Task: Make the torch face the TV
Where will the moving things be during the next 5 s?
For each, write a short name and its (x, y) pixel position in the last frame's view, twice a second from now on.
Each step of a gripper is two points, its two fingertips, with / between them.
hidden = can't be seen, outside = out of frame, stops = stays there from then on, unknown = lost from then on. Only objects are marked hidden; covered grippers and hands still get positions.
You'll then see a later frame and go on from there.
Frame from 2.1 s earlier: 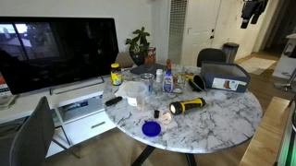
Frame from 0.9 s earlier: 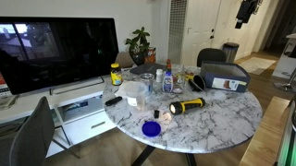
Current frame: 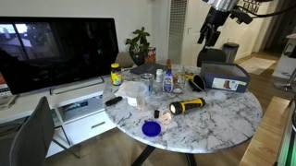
yellow and black torch: (187, 106) (187, 106) (187, 106) (187, 106) (187, 106) (187, 106) (187, 106) (187, 106) (186, 106) (191, 105) (202, 103)
gripper: (199, 44)/(203, 52) (194, 58)/(202, 66) (189, 62)/(200, 70) (184, 76)/(201, 83) (181, 86)/(197, 92) (180, 92)/(194, 99) (179, 97)/(191, 105) (178, 102)/(189, 109) (180, 106)/(186, 111) (183, 105)/(188, 109) (195, 103)/(199, 107)

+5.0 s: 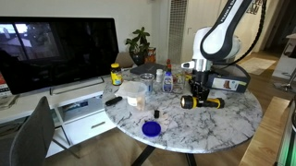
yellow and black torch: (202, 103) (208, 98) (210, 99) (211, 101) (210, 102) (205, 105) (199, 108) (197, 110) stops
gripper: (195, 103)/(199, 107) (200, 97)/(202, 100) (205, 100)/(204, 102) (205, 101)/(204, 103) (204, 101)/(202, 104) (200, 104)/(198, 107) (194, 106)/(191, 109) (192, 108)/(189, 112) (192, 108)/(190, 112) (192, 105)/(188, 112) (195, 103)/(190, 111)

